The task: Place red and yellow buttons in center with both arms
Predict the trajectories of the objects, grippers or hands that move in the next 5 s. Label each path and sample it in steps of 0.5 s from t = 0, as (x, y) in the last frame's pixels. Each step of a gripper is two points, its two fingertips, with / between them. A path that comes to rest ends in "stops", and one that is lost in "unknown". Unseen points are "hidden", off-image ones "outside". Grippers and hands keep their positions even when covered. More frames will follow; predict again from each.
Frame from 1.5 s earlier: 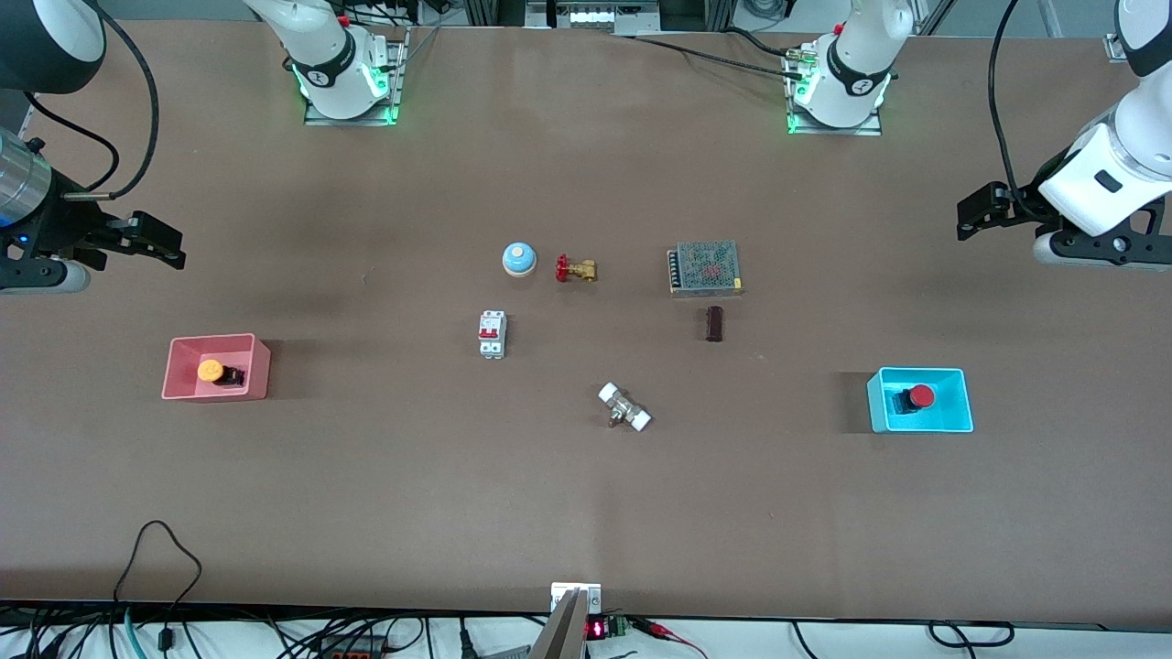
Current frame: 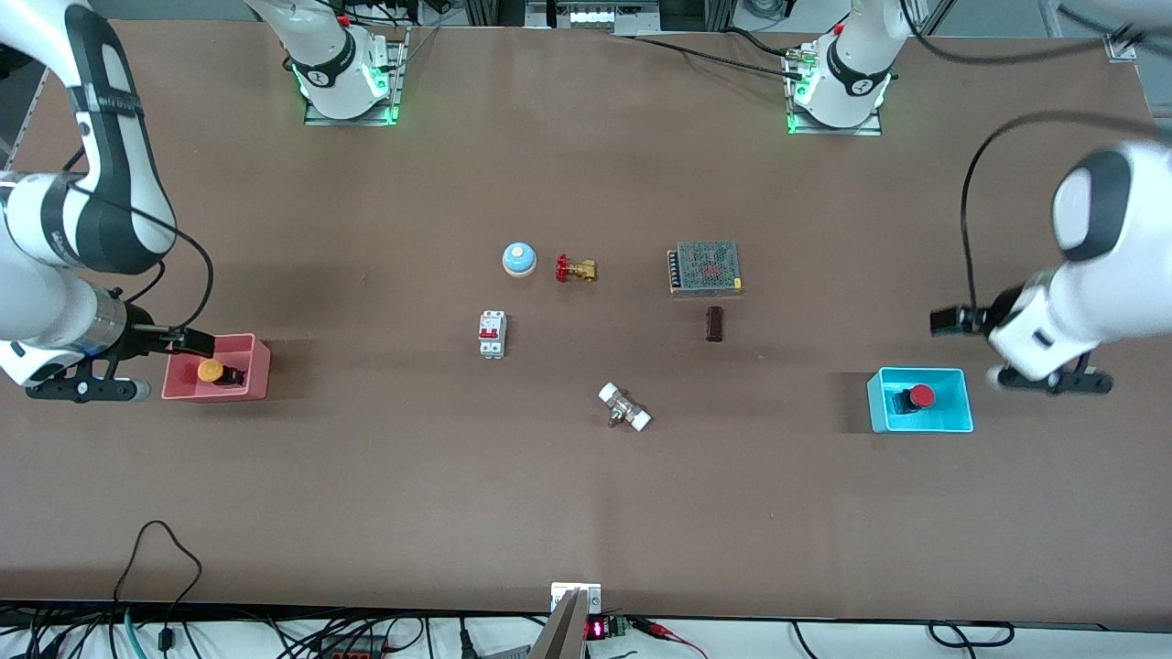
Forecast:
yellow button: (220, 373) (220, 373) (220, 373) (220, 373) (220, 373) (216, 371) (207, 365) (202, 318) (302, 314) (346, 322) (378, 330)
red button: (916, 397) (916, 397) (916, 397) (916, 397) (916, 397) (912, 391) (903, 374) hidden hidden hidden hidden
robot's left gripper: (934, 331)/(995, 334) (907, 389)/(960, 390) (896, 405)/(946, 407) (890, 403)/(938, 406) (894, 404)/(922, 406) (909, 404)/(929, 405) (911, 379)/(933, 381) (776, 376)/(797, 376) (736, 389)/(756, 388) (724, 391)/(748, 389) (717, 390)/(766, 386)
robot's right gripper: (148, 350)/(207, 353) (161, 369)/(216, 368) (172, 374)/(226, 373) (185, 379)/(237, 376) (197, 378)/(240, 376) (211, 378)/(233, 377) (206, 379)/(228, 377) (180, 329)/(206, 326) (297, 322)/(320, 321) (355, 335)/(376, 334) (363, 335)/(383, 335)

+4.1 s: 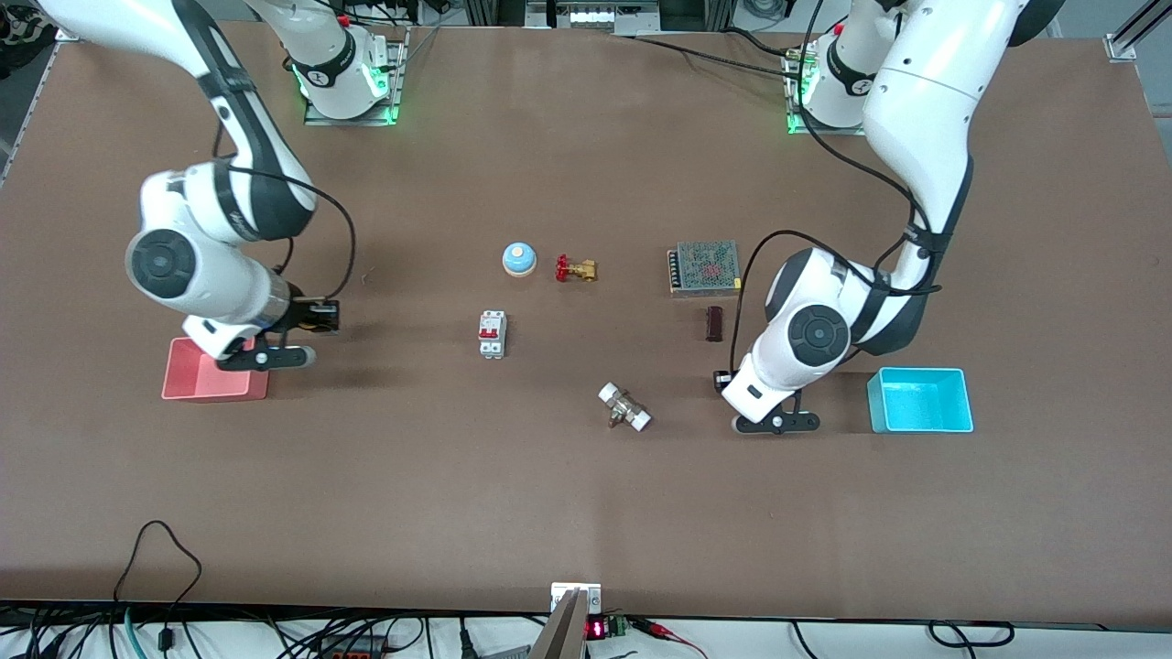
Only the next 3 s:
yellow button: (319, 315) (351, 323) (379, 330) stops
robot's left gripper: (731, 389)/(751, 388) (722, 391)/(750, 389) (720, 387)/(770, 384) (794, 352)/(855, 354) (892, 274)/(963, 279) (933, 292)/(1007, 294) (946, 257)/(1018, 256)
robot's right gripper: (306, 325)/(329, 323) (359, 336)/(380, 335) (363, 335)/(384, 335) (360, 336)/(387, 335) (333, 348)/(382, 348) (199, 322)/(259, 331) (96, 258)/(164, 273)

